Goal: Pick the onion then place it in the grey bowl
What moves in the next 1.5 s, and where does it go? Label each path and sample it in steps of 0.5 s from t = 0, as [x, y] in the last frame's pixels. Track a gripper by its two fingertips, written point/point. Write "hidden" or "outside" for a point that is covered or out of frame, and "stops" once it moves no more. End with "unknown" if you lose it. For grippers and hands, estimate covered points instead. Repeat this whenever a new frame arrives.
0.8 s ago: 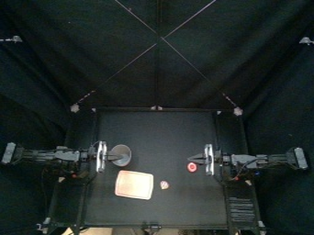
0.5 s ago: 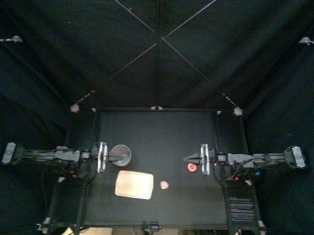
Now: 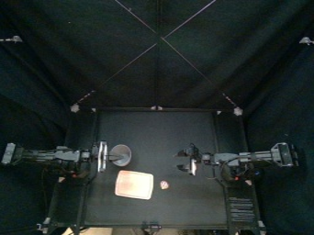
right gripper: [174, 156]/[177, 166] [172, 165]/[171, 176] [164, 174]/[165, 184] [160, 180]/[163, 188]

